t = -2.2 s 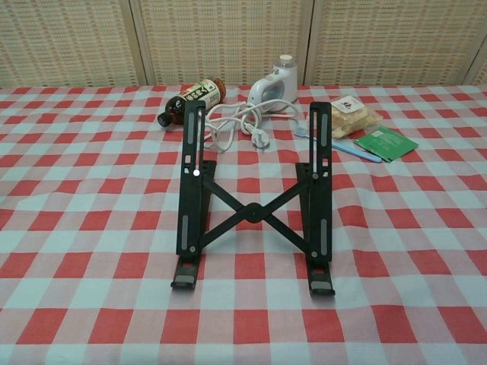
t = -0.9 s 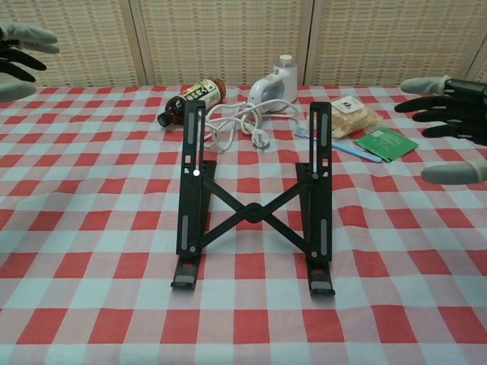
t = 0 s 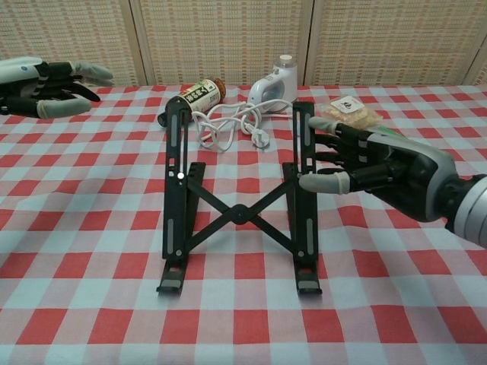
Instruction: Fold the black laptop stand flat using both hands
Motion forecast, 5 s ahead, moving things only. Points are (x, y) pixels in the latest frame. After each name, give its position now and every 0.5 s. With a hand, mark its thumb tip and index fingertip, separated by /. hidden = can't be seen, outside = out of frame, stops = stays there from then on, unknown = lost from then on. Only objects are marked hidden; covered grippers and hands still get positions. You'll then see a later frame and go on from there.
black folding laptop stand: (240, 202) (217, 210) (215, 211) (211, 210) (199, 216) (186, 228) (184, 230) (184, 231) (181, 232) stops
left robot hand: (91, 106)/(113, 75) (94, 109)/(115, 86) (127, 101)/(149, 104) (123, 79)/(155, 106) (81, 69)/(134, 114) (31, 80)/(102, 132) (28, 85)/(100, 138) (30, 82)/(102, 136) (31, 87)/(101, 135) (30, 115)/(101, 138) (46, 208)/(108, 179)
right robot hand: (299, 182)/(308, 122) (314, 183)/(317, 123) (295, 177)/(292, 121) (286, 173)/(282, 110) (294, 179)/(275, 99) (298, 213)/(259, 114) (292, 252)/(255, 154) (305, 276)/(265, 181) (311, 290)/(262, 188) (328, 248)/(274, 148) (344, 169)/(295, 84)

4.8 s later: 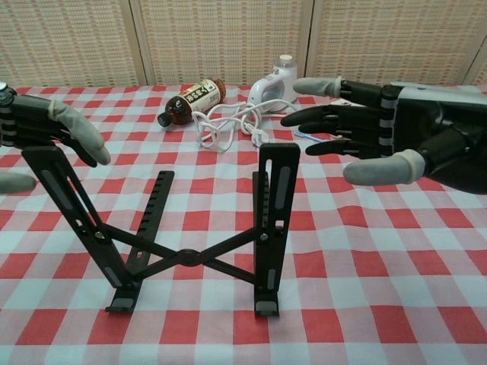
left robot hand: (35, 183)/(107, 162) (63, 244)/(110, 204) (112, 273)/(136, 240) (113, 274)/(128, 247) (113, 273)/(122, 251) (115, 269)/(121, 252) (113, 271)/(120, 253) stops
right robot hand: (343, 173)/(293, 86) (344, 163)/(299, 81) (348, 163)/(304, 83) (348, 163)/(304, 84) (349, 163)/(304, 83) (352, 163)/(307, 84) (351, 171)/(306, 89) (347, 209)/(300, 122) (320, 251)/(291, 192) (279, 272)/(269, 220) (274, 279)/(271, 229)

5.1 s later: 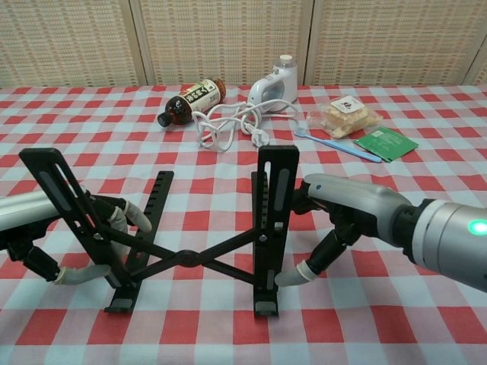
black folding laptop stand: (178, 234) (178, 233) (175, 232) (174, 231) (174, 230) (187, 218) (197, 228) (200, 239) stops
left robot hand: (110, 270)/(119, 255) (111, 270)/(119, 255) (111, 269)/(119, 256) (103, 266)/(127, 233) (91, 262)/(140, 194) (68, 235)/(120, 158) (59, 194)/(107, 123) (83, 183)/(130, 121) (122, 195)/(169, 141) (137, 200)/(180, 148) (145, 204)/(186, 151)
right robot hand: (275, 280)/(272, 230) (269, 274)/(273, 232) (265, 272)/(270, 230) (255, 264)/(256, 203) (242, 253)/(234, 158) (250, 181)/(260, 86) (279, 119)/(298, 21) (287, 149)/(268, 49) (279, 227)/(200, 132) (285, 239)/(205, 163) (285, 249)/(207, 182)

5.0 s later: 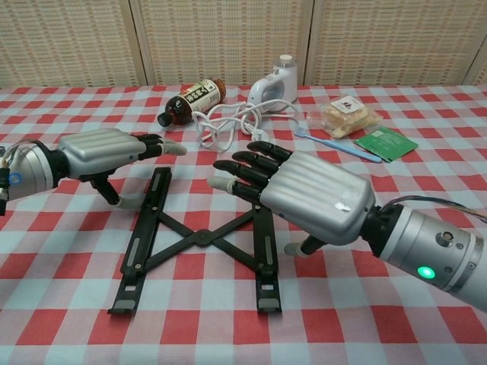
left robot hand: (145, 204)/(186, 151) (147, 204)/(188, 151) (145, 205)/(186, 153) (147, 209)/(187, 157) (152, 209)/(193, 155) (145, 199)/(180, 143) (112, 181)/(148, 123) (99, 178)/(134, 120) (95, 177)/(127, 119) (92, 179)/(125, 121) (91, 181)/(124, 122)
right robot hand: (285, 249)/(207, 182) (279, 252)/(201, 189) (275, 250)/(195, 186) (262, 247)/(184, 180) (247, 242)/(169, 169) (238, 248)/(155, 176) (252, 260)/(149, 208) (254, 265)/(145, 244) (249, 271)/(144, 261) (242, 270)/(149, 265) (229, 265)/(170, 262)

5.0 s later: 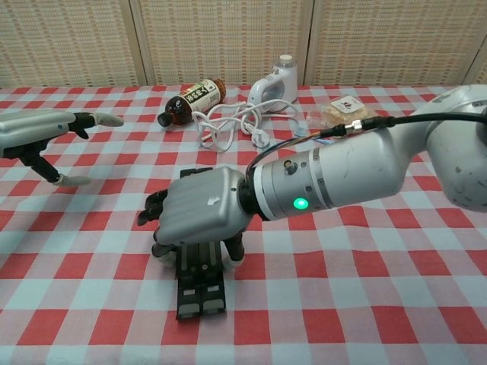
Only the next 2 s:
left robot hand: (91, 181)/(124, 122) (91, 175)/(123, 116) (60, 159)/(86, 96) (31, 152)/(52, 86) outside
right robot hand: (229, 265)/(170, 262) (224, 259)/(129, 242) (292, 202)/(213, 145) (405, 159)/(364, 86) (485, 156)/(468, 82)

